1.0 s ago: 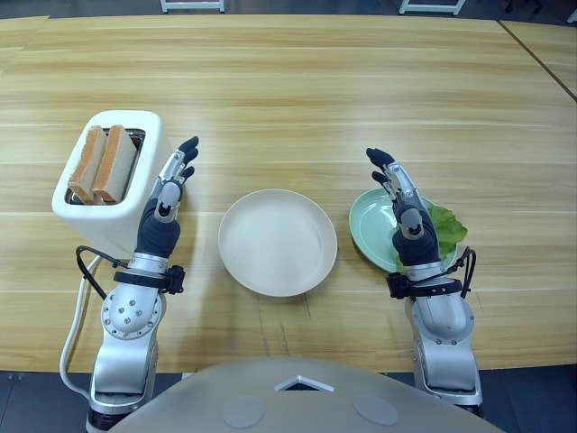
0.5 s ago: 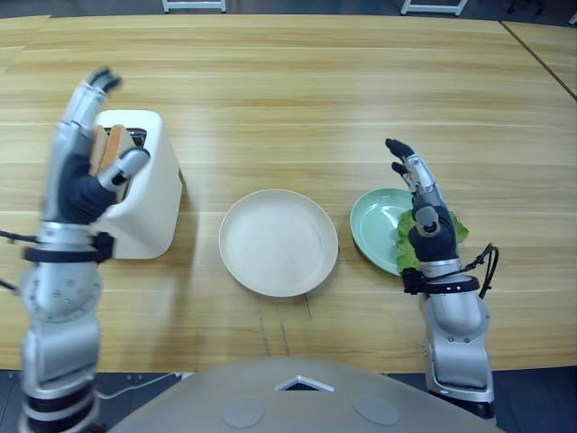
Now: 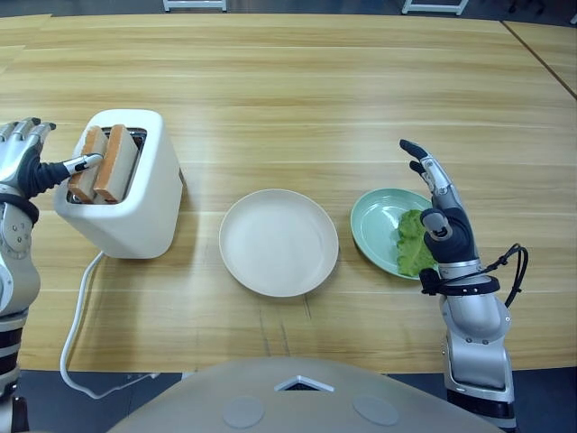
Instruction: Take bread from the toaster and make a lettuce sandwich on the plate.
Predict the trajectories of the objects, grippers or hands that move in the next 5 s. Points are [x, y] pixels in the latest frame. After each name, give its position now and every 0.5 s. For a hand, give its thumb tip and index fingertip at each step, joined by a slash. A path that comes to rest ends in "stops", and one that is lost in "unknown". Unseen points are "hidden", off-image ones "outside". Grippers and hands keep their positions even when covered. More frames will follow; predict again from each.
white bread slice: [92, 169] [83, 170] [67, 115] [137, 90] [256, 166] [284, 250] [290, 269] stops
white bread slice: [115, 167] [112, 169] [115, 166] [115, 166] hidden [111, 166] [111, 166] [111, 166] [112, 166] [114, 164] [114, 154]
green lettuce leaf: [427, 238] [425, 238] [427, 238] [426, 237] [420, 236] [413, 239] [412, 240] [412, 240] [417, 233] [378, 237] [314, 250]
beige plate: [279, 243] [279, 243] [279, 243] [279, 243] [279, 247] [281, 258] [284, 261] stops
left robot hand: [101, 158]/[55, 125] [88, 164]/[68, 144] [54, 97]/[33, 80] [121, 64]/[101, 40] [249, 144]/[241, 122] [280, 225]/[274, 208] [314, 255]/[315, 207] [332, 264]/[339, 198] [202, 180]/[167, 103] [134, 149]/[90, 88] [128, 157]/[101, 125]
right robot hand: [426, 216]/[400, 141] [428, 219]/[403, 146] [399, 229]/[407, 166] [413, 251]/[419, 203] [415, 243]/[415, 213] [414, 234]/[409, 214] [415, 236]/[410, 228] [419, 242]/[409, 225] [412, 244]/[401, 230] [372, 252]/[360, 239] [314, 265]/[301, 248]

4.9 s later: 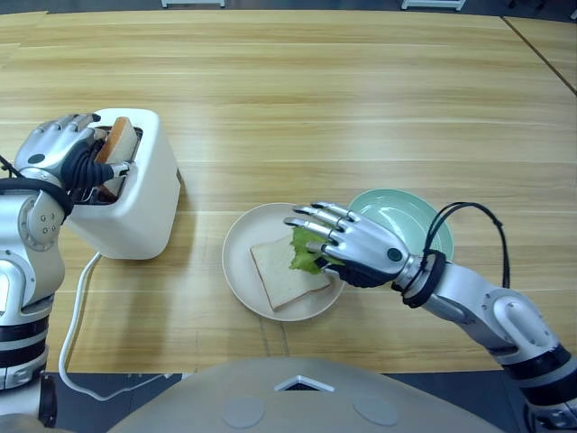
white bread slice: [290, 270] [290, 270] [290, 270] [290, 270] [290, 270] [289, 267] [291, 257] [296, 252] [300, 241] [289, 162] [286, 164]
white bread slice: [116, 161] [100, 107] [182, 138] [260, 187] [280, 249] [283, 261] [289, 247] [292, 243] [295, 234] [287, 156] [284, 158]
green lettuce leaf: [318, 248] [287, 263] [285, 263] [285, 261] [284, 261] [284, 257] [286, 248] [290, 243] [293, 234] [286, 158] [283, 160]
beige plate: [285, 262] [285, 262] [285, 262] [285, 262] [285, 262] [284, 260] [284, 254] [289, 248] [292, 237] [284, 161] [281, 162]
mint green plate: [400, 235] [400, 235] [399, 235] [398, 235] [398, 235] [398, 235] [399, 235] [403, 235] [406, 234] stops
left robot hand: [132, 167]/[105, 133] [102, 94]/[81, 71] [181, 118]/[166, 98] [257, 163]/[247, 146] [279, 225]/[271, 212] [280, 232]/[274, 197] [279, 210]/[281, 127] [268, 268]/[271, 218] [257, 317]/[261, 297] [245, 231]/[248, 214] [209, 234]/[230, 185]
right robot hand: [318, 262]/[306, 246] [288, 289]/[267, 258] [325, 290]/[304, 228] [352, 299]/[329, 215] [322, 345]/[289, 272] [299, 333]/[274, 270] [296, 285]/[283, 237] [299, 317]/[289, 284] [301, 339]/[294, 321] [290, 224]/[292, 210] [348, 234]/[348, 200]

